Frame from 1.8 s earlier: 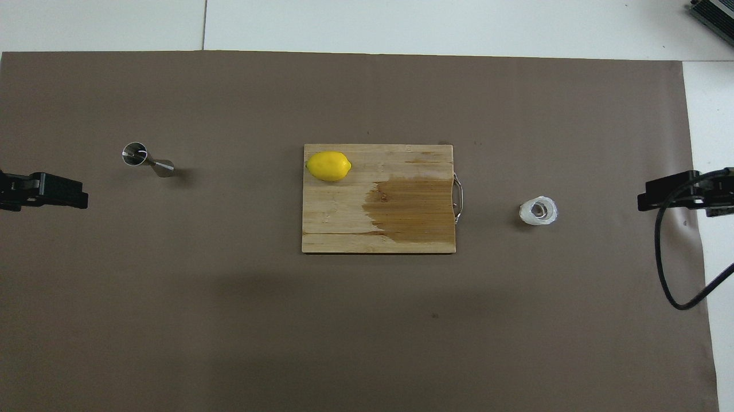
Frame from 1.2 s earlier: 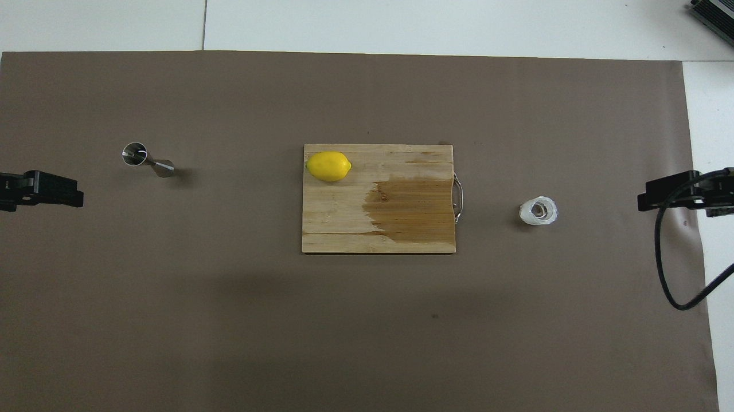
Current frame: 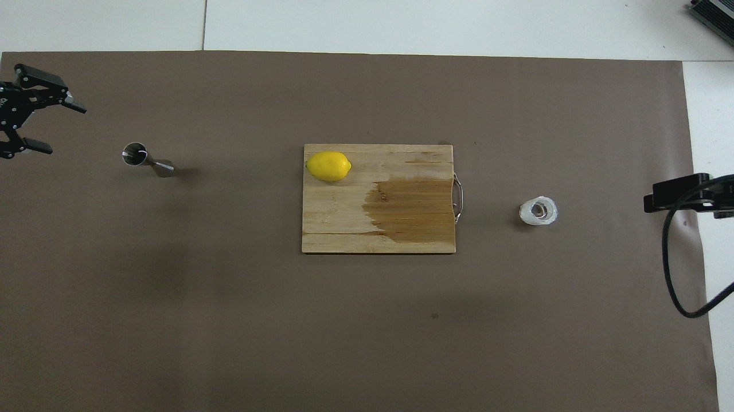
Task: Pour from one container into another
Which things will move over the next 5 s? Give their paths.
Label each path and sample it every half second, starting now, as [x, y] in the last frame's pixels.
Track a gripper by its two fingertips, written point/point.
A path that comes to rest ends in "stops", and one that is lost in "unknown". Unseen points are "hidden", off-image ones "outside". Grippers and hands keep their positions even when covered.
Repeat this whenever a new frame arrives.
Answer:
robot's left gripper: [77, 109]/[43, 145] [83, 99]/[70, 144] [98, 112]/[91, 155] [116, 142]/[117, 183] [135, 147]/[141, 186] [142, 148]/[151, 186] [139, 154]/[151, 192] [145, 152]/[160, 189] [144, 152]/[158, 183] [146, 152]/[158, 176] [145, 152]/[155, 171]

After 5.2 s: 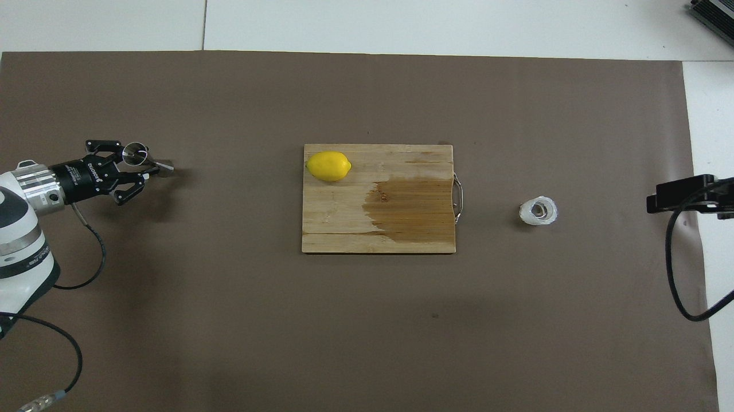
steel jigger: [147, 159] [146, 158] [145, 154] [169, 151] [208, 147] [257, 151] [290, 153] [357, 168] [379, 172] [391, 175] [394, 183]
robot's left gripper: [143, 149]/[155, 168] [144, 147]/[155, 163] [145, 149]/[151, 157] [152, 146]/[157, 155] [208, 141]/[213, 151] [275, 143]/[280, 154] [337, 158]/[344, 168] [356, 161]/[364, 168] [383, 173]/[390, 180] [389, 177]/[396, 186] [388, 180]/[394, 188]

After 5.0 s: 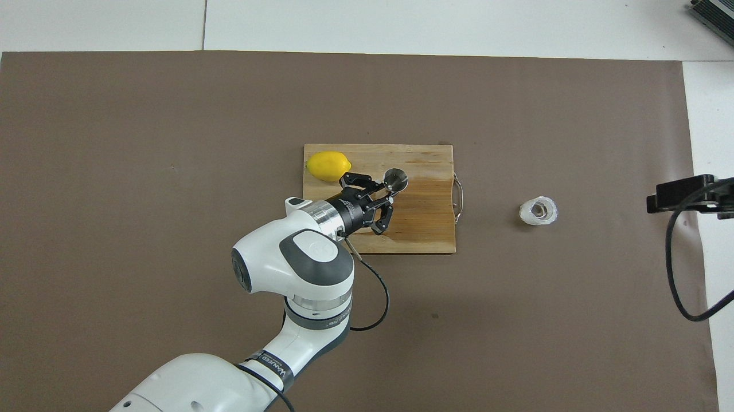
robot's left gripper: [388, 180]/[394, 188] [389, 180]/[395, 188] [393, 183]/[399, 192] [392, 184]/[397, 193] [392, 184]/[399, 196] [381, 174]/[402, 210] [367, 162]/[387, 200] [359, 155]/[370, 196] [346, 143]/[344, 184] [317, 136]/[294, 168] [256, 130]/[220, 152]
robot's right gripper: [717, 210]/[651, 204] [717, 210]/[651, 204] [717, 210]/[651, 204] [717, 210]/[651, 204] [717, 210]/[651, 204] [717, 210]/[651, 205] [718, 222]/[655, 235] [723, 202]/[688, 246] [683, 197]/[674, 247] [605, 189]/[608, 231] [563, 195]/[567, 234]

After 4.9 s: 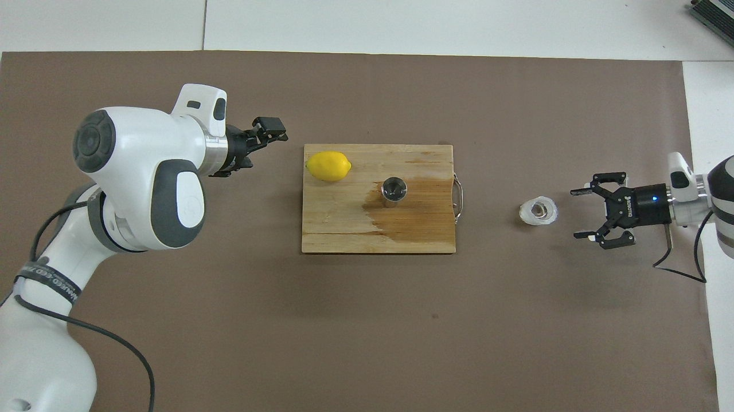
small clear glass: [538, 211] [538, 211] [538, 211] [537, 211] [533, 211] [516, 203] [477, 191] [439, 186] [419, 188] [412, 189] [413, 189]
robot's left gripper: [265, 131]/[231, 154] [195, 137]/[150, 148] [128, 137]/[76, 144] [113, 147]/[56, 154] [115, 180]/[55, 187] [113, 195]/[53, 203] [111, 199]/[49, 206] [103, 189]/[39, 195] stops
robot's right gripper: [566, 196]/[569, 234] [545, 196]/[548, 235] [527, 197]/[527, 235] [523, 204]/[523, 233] [516, 203]/[516, 222] [478, 186]/[477, 206] [450, 181]/[446, 202] [423, 178]/[419, 200] [420, 179]/[416, 200] [414, 181]/[410, 202] [422, 178]/[416, 200]

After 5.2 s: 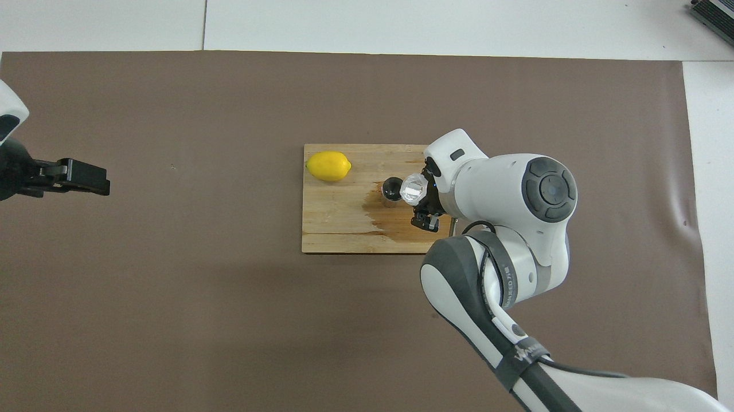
robot's right gripper: [423, 178]/[417, 199] [416, 179]/[410, 201] [416, 179]/[410, 200] [416, 179]/[410, 200] [417, 178]/[410, 199] [419, 177]/[412, 198] [415, 178]/[408, 199] [416, 178]/[409, 199] [418, 178]/[410, 198] [411, 177]/[400, 196] [421, 174]/[413, 189]

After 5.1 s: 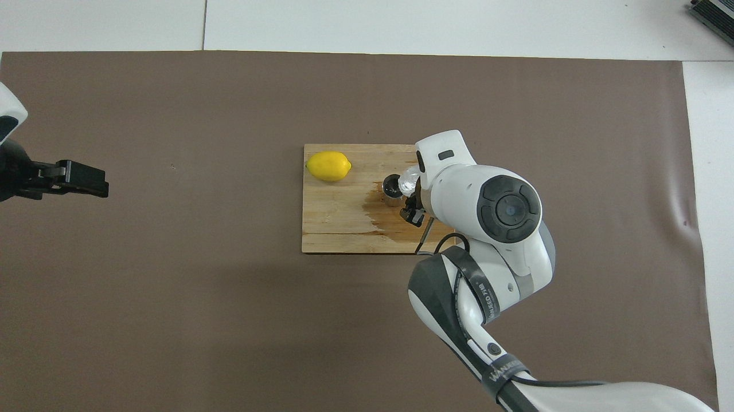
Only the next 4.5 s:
small clear glass: [412, 181] [416, 179] [423, 175] [438, 169] [475, 168] [517, 178] [533, 193] [533, 205] stops
robot's right gripper: [420, 175]/[414, 188] [425, 173]/[420, 183] [423, 173]/[419, 183] [431, 167]/[427, 178] [457, 165]/[455, 175] [500, 178]/[499, 188] [506, 191]/[505, 200] [508, 200]/[507, 208] stops

